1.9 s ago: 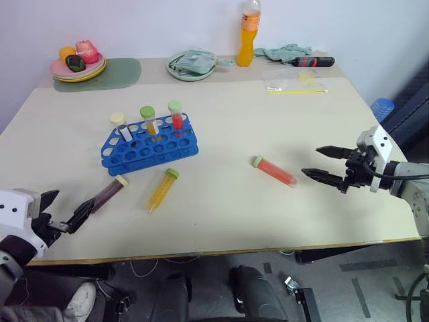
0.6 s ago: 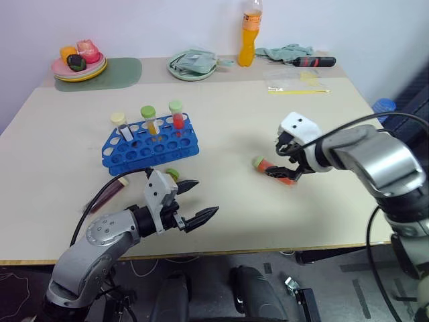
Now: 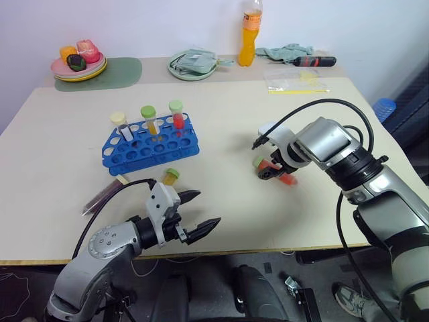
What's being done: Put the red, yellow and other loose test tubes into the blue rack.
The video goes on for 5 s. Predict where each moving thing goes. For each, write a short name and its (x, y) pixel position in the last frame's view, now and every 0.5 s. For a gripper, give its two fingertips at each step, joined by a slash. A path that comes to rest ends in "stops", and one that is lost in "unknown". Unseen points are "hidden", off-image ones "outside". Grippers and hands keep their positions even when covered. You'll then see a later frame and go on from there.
red test tube with pale green cap: (276, 171) (243, 145) (171, 110) (177, 122) (176, 122) (176, 123) (176, 124) (177, 128) (179, 133) stops
left gripper: (201, 192)/(221, 218) (185, 187)/(207, 211) (140, 170)/(166, 184) (136, 170)/(163, 184) (137, 172)/(164, 186) (137, 173)/(164, 187) (138, 170)/(165, 184) (139, 169)/(166, 183) (138, 173)/(165, 185) (144, 177)/(168, 192) (154, 179)/(177, 194)
right gripper: (274, 158)/(259, 176) (241, 134)/(232, 144) (174, 96)/(158, 100) (181, 110)/(167, 114) (179, 110)/(165, 114) (179, 111)/(165, 114) (180, 112)/(166, 116) (181, 116)/(167, 120) (173, 102)/(152, 118) (190, 122)/(176, 153) (213, 164)/(211, 204)

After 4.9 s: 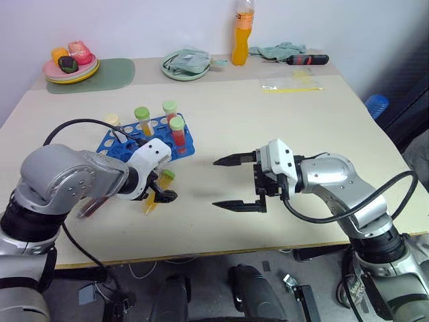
red test tube with pale green cap: (179, 135) (182, 134) (186, 134) (191, 134) (190, 134) (190, 134) (190, 134) (190, 134) (187, 134) (184, 134) (183, 134)
yellow test tube with green cap: (159, 191) (159, 186) (153, 166) (146, 123) (163, 127) (163, 127) (164, 132) (162, 140) (158, 140) (156, 140) (155, 140)
dark brown test tube with cream cap: (101, 197) (103, 196) (107, 194) (112, 192) (111, 192) (111, 192) (111, 192) (110, 192) (108, 193) (105, 194) (101, 199)
left gripper: (154, 180)/(178, 196) (155, 177)/(172, 189) (148, 160)/(162, 166) (138, 119)/(154, 117) (155, 123)/(169, 122) (155, 122)/(170, 121) (156, 127)/(171, 127) (150, 135)/(180, 140) (115, 155)/(141, 171) (99, 175)/(123, 196) (97, 190)/(114, 204)
right gripper: (213, 163)/(212, 203) (212, 166)/(210, 205) (210, 165)/(205, 201) (208, 155)/(196, 185) (209, 156)/(197, 185) (210, 157)/(197, 187) (209, 159)/(196, 189) (210, 160)/(197, 190) (208, 155)/(195, 186) (208, 158)/(196, 189) (207, 161)/(196, 193)

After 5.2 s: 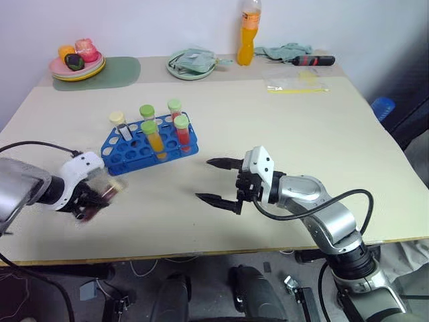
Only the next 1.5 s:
dark brown test tube with cream cap: (99, 202) (121, 131) (127, 135) (133, 140)
left gripper: (97, 194)/(109, 204) (111, 125)/(130, 125) (118, 130)/(136, 129) (125, 135)/(141, 135)

